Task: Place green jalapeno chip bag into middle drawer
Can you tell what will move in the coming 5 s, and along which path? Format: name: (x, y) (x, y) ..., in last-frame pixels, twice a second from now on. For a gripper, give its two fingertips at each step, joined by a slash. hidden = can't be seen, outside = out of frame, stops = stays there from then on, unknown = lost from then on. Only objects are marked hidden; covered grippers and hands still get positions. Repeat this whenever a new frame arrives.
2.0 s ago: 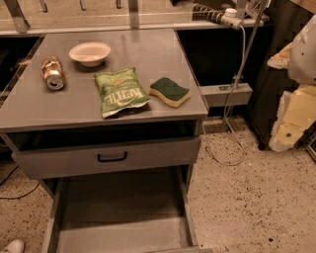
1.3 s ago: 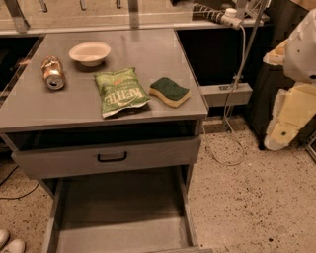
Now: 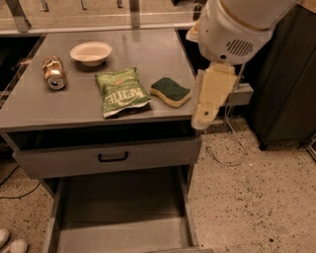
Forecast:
robot gripper: (199, 126)/(187, 37) (176, 105)/(166, 28) (164, 101)/(157, 32) (157, 101)/(152, 37) (152, 98)/(147, 39) (138, 97)/(134, 40) (127, 94)/(124, 42) (126, 99)/(124, 49) (125, 104)/(124, 55) (125, 109)/(124, 61) (124, 111)/(124, 65)

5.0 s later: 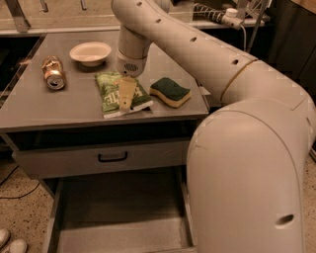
green jalapeno chip bag: (122, 93) (121, 91) (121, 87) (121, 86) (122, 90) (122, 96) (120, 107) (128, 113) (133, 127) (137, 146) (136, 165)
robot gripper: (124, 111)/(124, 65) (123, 106)/(124, 70) (123, 98)/(124, 79) (124, 95)/(124, 85) (125, 98)/(125, 90) (125, 103)/(126, 96) (124, 114)/(124, 106) (130, 120)/(130, 113) (134, 134)/(135, 127) (138, 153)/(138, 146) (137, 173)/(137, 166)

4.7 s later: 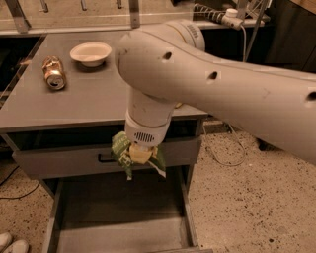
green jalapeno chip bag: (138, 152) (135, 171) (133, 188) (131, 204) (128, 219) (126, 221) (122, 223) (119, 226) (118, 228) (118, 230) (117, 230)
robot gripper: (139, 160)/(139, 153) (136, 179)/(137, 172) (134, 196)/(134, 190) (132, 212)/(132, 205) (129, 228)/(130, 221) (127, 229)/(128, 223) (122, 229)/(123, 223) (120, 232)/(120, 226) (119, 234)/(119, 228) (118, 236)/(118, 230) (117, 236)/(118, 230)

